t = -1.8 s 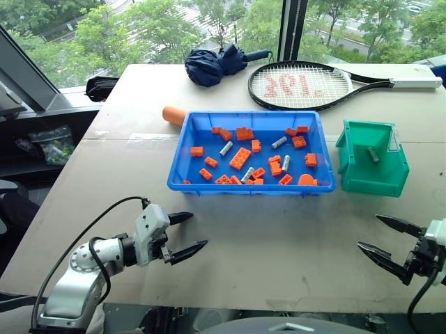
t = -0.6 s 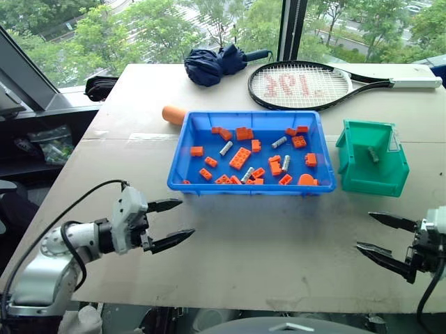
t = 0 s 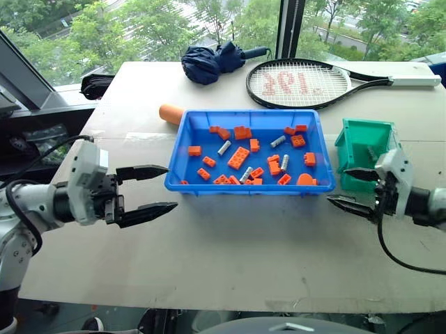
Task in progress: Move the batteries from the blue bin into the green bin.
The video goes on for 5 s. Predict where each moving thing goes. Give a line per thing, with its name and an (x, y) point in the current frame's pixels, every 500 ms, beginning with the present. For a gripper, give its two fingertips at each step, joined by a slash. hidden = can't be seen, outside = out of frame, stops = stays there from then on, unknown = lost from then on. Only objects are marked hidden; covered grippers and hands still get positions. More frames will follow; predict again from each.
silver battery: (284, 163) (278, 161) (275, 160) (274, 160) (272, 160) (272, 160) (271, 160) (282, 149) (339, 137) (359, 146) (352, 153)
silver battery: (277, 141) (270, 140) (268, 139) (266, 139) (264, 139) (264, 139) (265, 140) (268, 139) (269, 138) (267, 138) (265, 138)
silver battery: (246, 175) (240, 175) (237, 175) (235, 175) (233, 175) (233, 175) (235, 175) (240, 175) (241, 175) (239, 175) (237, 175)
silver battery: (224, 148) (216, 148) (213, 148) (212, 148) (210, 148) (210, 148) (211, 149) (214, 149) (215, 149) (214, 149) (211, 150)
left gripper: (169, 170)/(178, 204) (161, 169)/(168, 203) (155, 169)/(161, 203) (154, 170)/(159, 205) (152, 171)/(158, 206) (152, 170)/(157, 205) (152, 170)/(157, 206) (153, 164)/(158, 200) (163, 131)/(171, 168) (172, 113)/(180, 150) (158, 131)/(168, 164)
right gripper: (343, 171)/(326, 198) (306, 152)/(291, 177) (285, 144)/(272, 168) (280, 146)/(267, 167) (279, 144)/(267, 162) (277, 149)/(267, 163) (274, 154)/(268, 163) (283, 147)/(279, 152) (340, 136)/(336, 141) (373, 124)/(355, 139) (311, 113)/(284, 130)

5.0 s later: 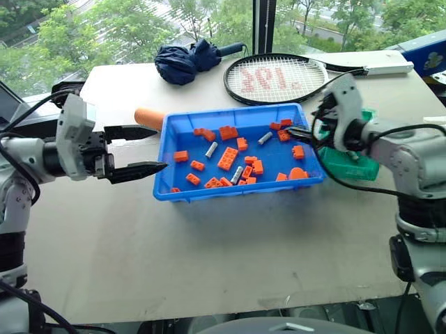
silver battery: (352, 153) hidden (341, 149) (337, 148) hidden (346, 150) (346, 150) hidden hidden (345, 150) (345, 150)
silver battery: (265, 138) (262, 138) (255, 137) (248, 134) (259, 122) (328, 125) (341, 148) hidden hidden (339, 153) (339, 153)
silver battery: (237, 175) (234, 175) (230, 176) (226, 177) (227, 177) (233, 175) (234, 174) (236, 174) (235, 174) stops
silver battery: (211, 150) (208, 150) (203, 151) (199, 152) (200, 152) (207, 150) (208, 150) (211, 149) (209, 149) stops
left gripper: (158, 131)/(168, 164) (149, 131)/(160, 164) (148, 130)/(161, 163) (148, 129)/(161, 163) (151, 125)/(163, 159) (175, 107)/(184, 144) (185, 116)/(192, 153) (165, 133)/(172, 168) (154, 140)/(162, 173) (148, 141)/(158, 175) (144, 147)/(153, 182)
right gripper: (311, 113)/(284, 130) (261, 122)/(243, 145) (259, 125)/(241, 138) (249, 135)/(242, 140) (261, 123)/(255, 127) (329, 123)/(323, 127) (348, 115)/(329, 129) (271, 138)/(253, 163) (241, 151)/(230, 174) (237, 161)/(232, 180) (234, 170)/(233, 181)

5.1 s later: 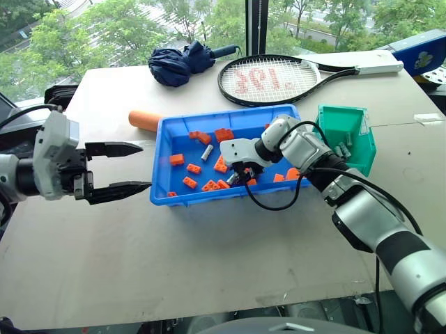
silver battery: (233, 177) (231, 175) (237, 168) (287, 157) (338, 146) hidden hidden hidden hidden hidden hidden
left gripper: (144, 149)/(152, 184) (145, 144)/(153, 180) (149, 136)/(158, 172) (171, 118)/(177, 156) (192, 100)/(196, 140) (174, 109)/(181, 146) (140, 131)/(152, 161) (154, 132)/(171, 159) (189, 128)/(206, 148) (202, 137)/(219, 154) (207, 143)/(214, 149)
right gripper: (233, 171)/(233, 182) (231, 172)/(230, 179) (240, 162)/(237, 169) (298, 138)/(289, 150) (356, 114)/(340, 131) (321, 112)/(299, 134) (242, 126)/(225, 148) (236, 116)/(218, 143) (294, 132)/(274, 164) (309, 143)/(288, 175) (313, 149)/(291, 181)

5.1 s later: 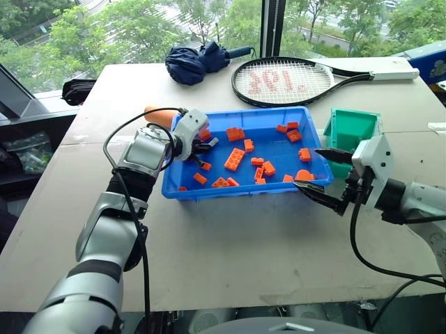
silver battery: (210, 145) (220, 130) (281, 136) (285, 159) (283, 165) (280, 172) (296, 156) (318, 135) (339, 115) (345, 141) (346, 151)
left gripper: (208, 144)/(212, 148) (217, 131)/(222, 135) (276, 137)/(280, 142) (277, 128)/(288, 150) (236, 140)/(243, 169) (194, 152)/(197, 189) (196, 142)/(200, 179) (201, 129)/(206, 167) (206, 116)/(212, 155) (212, 110)/(223, 144) (209, 115)/(224, 145)
right gripper: (314, 150)/(292, 182) (323, 147)/(302, 179) (351, 149)/(325, 178) (356, 145)/(328, 175) (323, 146)/(304, 174) (290, 148)/(279, 174) (301, 141)/(295, 160) (321, 128)/(316, 140) (341, 114)/(337, 120) (376, 116)/(354, 133) (383, 125)/(355, 144)

